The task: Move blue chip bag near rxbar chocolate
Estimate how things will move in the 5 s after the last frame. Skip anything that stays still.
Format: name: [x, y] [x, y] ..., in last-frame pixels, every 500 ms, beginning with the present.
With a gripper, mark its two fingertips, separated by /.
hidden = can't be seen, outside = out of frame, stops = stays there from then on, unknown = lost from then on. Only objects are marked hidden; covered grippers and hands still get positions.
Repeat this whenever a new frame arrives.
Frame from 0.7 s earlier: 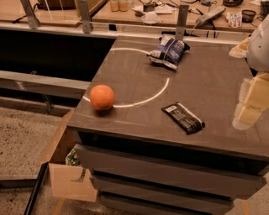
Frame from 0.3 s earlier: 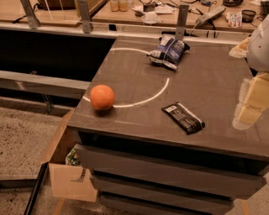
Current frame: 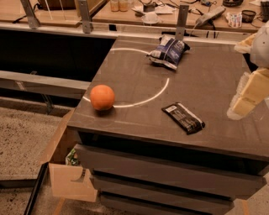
robot gripper with yellow fingers: [232, 115]/[236, 48] [221, 94]/[243, 41] [207, 80]/[237, 39] [195, 73]/[226, 39] [188, 72]/[221, 40] [178, 72]/[208, 44] [168, 71]/[195, 47] [161, 69]/[184, 50] [163, 64]/[176, 52] [165, 60]/[171, 54] [174, 57]/[179, 52]

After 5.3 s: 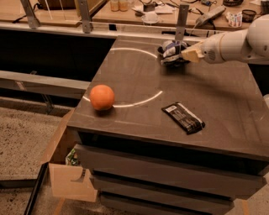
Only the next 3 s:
blue chip bag: [174, 53] [181, 61] [185, 68] [187, 74] [187, 79] [190, 82] [190, 82]
robot gripper with yellow fingers: [182, 55]/[186, 50] [190, 61]/[193, 56] [195, 68]/[198, 63] [195, 75]/[198, 70] [194, 82]/[199, 75] [193, 86]/[206, 73] [200, 79]/[214, 68]

